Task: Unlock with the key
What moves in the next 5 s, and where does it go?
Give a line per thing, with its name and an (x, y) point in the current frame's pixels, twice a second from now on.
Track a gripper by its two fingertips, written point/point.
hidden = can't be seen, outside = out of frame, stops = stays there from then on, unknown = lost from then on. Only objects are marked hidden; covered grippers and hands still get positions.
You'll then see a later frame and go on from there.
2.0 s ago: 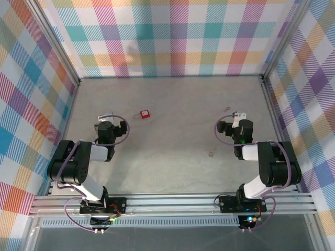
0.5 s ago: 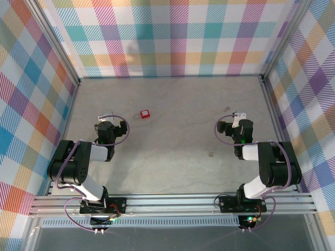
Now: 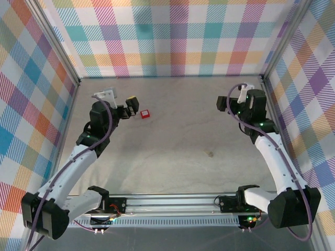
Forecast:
small silver key: hidden hidden hidden (227, 109) (226, 111) (226, 112) (226, 114) (225, 117) (224, 121) stops
robot's left gripper: (115, 101)/(134, 98) (133, 128)/(150, 125) (133, 136)/(149, 133) (132, 137)/(149, 134) (132, 137)/(149, 134) (132, 138)/(148, 134) (135, 139)/(152, 136) (159, 136)/(172, 133) (183, 133)/(194, 130) (181, 134)/(193, 131) (181, 134)/(192, 131)
robot's right gripper: (222, 98)/(241, 100) (230, 101)/(239, 104) (226, 109)/(232, 110) (227, 107)/(232, 108) (225, 107)/(230, 107) (227, 107)/(230, 107) (227, 112)/(228, 112) (226, 119)/(226, 120) (223, 118)/(231, 121) (224, 118)/(232, 120) (223, 121)/(230, 122)

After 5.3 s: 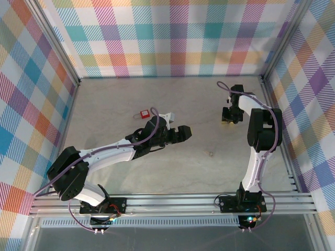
small silver key: (225, 123) (228, 131) (231, 136) (231, 136) (231, 136) (231, 136) (231, 135) (217, 123) (202, 118) (192, 124) (188, 126)
robot's left gripper: (180, 135)/(191, 132) (179, 135)/(191, 133) (179, 135)/(191, 133) (175, 135)/(187, 134) (174, 136)/(186, 134) (174, 136)/(186, 135) (173, 137)/(186, 135) (181, 136)/(193, 133) (195, 128)/(196, 118) (192, 128)/(191, 116) (190, 123)/(189, 116)
robot's right gripper: (224, 121)/(229, 122) (225, 123)/(226, 123) (226, 122)/(235, 124) (228, 133)/(234, 135) (228, 133)/(234, 134) (230, 132)/(232, 133) (232, 131)/(232, 131) (221, 111)/(221, 111) (196, 116)/(196, 116) (189, 121)/(190, 121) (190, 125)/(190, 125)

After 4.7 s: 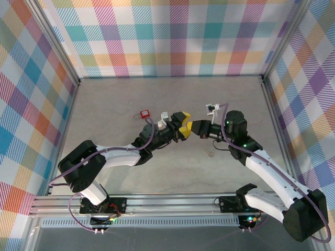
small silver key: (187, 126) (189, 126) (188, 125) (188, 126) (189, 127) (189, 128) (187, 127) (184, 126) (181, 127) (182, 126) (179, 126)
robot's left gripper: (192, 126)/(190, 116) (190, 122)/(189, 115) (196, 127)/(192, 115) (195, 123)/(193, 117) (193, 121)/(192, 117) (189, 117)/(189, 116) (188, 118)/(188, 118) (180, 110)/(180, 110) (184, 112)/(184, 112) (186, 114)/(186, 114) (168, 110)/(170, 103)
robot's right gripper: (188, 124)/(188, 124) (190, 125)/(191, 125) (189, 122)/(189, 122) (189, 127)/(190, 127) (191, 128)/(191, 128) (191, 130)/(191, 130) (190, 131)/(192, 130) (187, 127)/(189, 126) (182, 128)/(183, 127) stops

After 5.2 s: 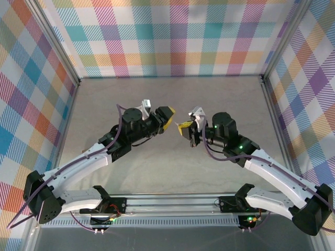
small silver key: (177, 125) hidden hidden hidden hidden hidden (165, 122) stops
robot's left gripper: (171, 119)/(175, 112) (175, 124)/(177, 118) (175, 125)/(176, 121) (173, 124)/(173, 124) (168, 119)/(168, 119) (164, 113)/(164, 113) (165, 109)/(165, 109) (166, 111)/(166, 111) stops
robot's right gripper: (179, 127)/(179, 127) (174, 132)/(174, 131) (174, 129)/(175, 128) (172, 131)/(172, 131) (179, 122)/(191, 113) (171, 122)/(173, 126) (166, 123)/(166, 125) (166, 122)/(166, 123) stops

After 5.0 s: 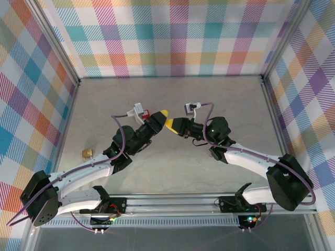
small silver key: (164, 122) (167, 123) (172, 129) (174, 135) (175, 136) (176, 136) (176, 136) (175, 135) stops
robot's left gripper: (167, 112)/(167, 112) (147, 119)/(155, 111) (104, 130)/(120, 118) (83, 147)/(100, 134) (79, 157)/(93, 145) (80, 161)/(92, 150) (87, 159)/(96, 149) (94, 158)/(103, 147) (83, 160)/(93, 147) (83, 162)/(93, 150) (88, 158)/(95, 152)
robot's right gripper: (166, 122)/(166, 122) (170, 124)/(171, 124) (175, 132)/(175, 132) (177, 137)/(177, 137) (178, 139)/(178, 139) (179, 139)/(179, 139) (180, 137)/(180, 137) (179, 137)/(179, 137) (179, 137)/(179, 137) (181, 135)/(181, 135) (181, 135)/(181, 135)

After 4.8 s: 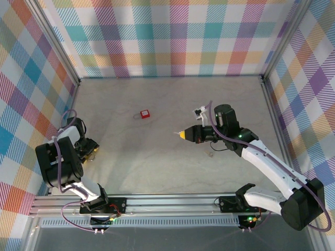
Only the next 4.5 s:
small silver key: (177, 133) (177, 133) (193, 129) (194, 130) (195, 131) (196, 131) (195, 128) (193, 130) (189, 136) (186, 142)
brass padlock: (90, 155) (96, 152) (134, 143) (139, 145) (144, 147) (147, 147) hidden hidden hidden hidden
robot's left gripper: (86, 160)/(94, 151) (94, 155)/(101, 150) (131, 143)/(138, 143) (140, 147)/(153, 149) (143, 145)/(154, 146) (144, 145)/(151, 146) (154, 143)/(161, 146) (169, 124)/(174, 131) (171, 131)/(173, 140) (173, 135)/(174, 145)
robot's right gripper: (181, 135)/(181, 135) (181, 135)/(181, 135) (194, 131)/(194, 131) (198, 133)/(198, 133) (198, 133)/(198, 133) (198, 133)/(198, 133) (198, 131)/(198, 131) (199, 135)/(199, 135) (196, 138)/(196, 138) (189, 143)/(189, 143)

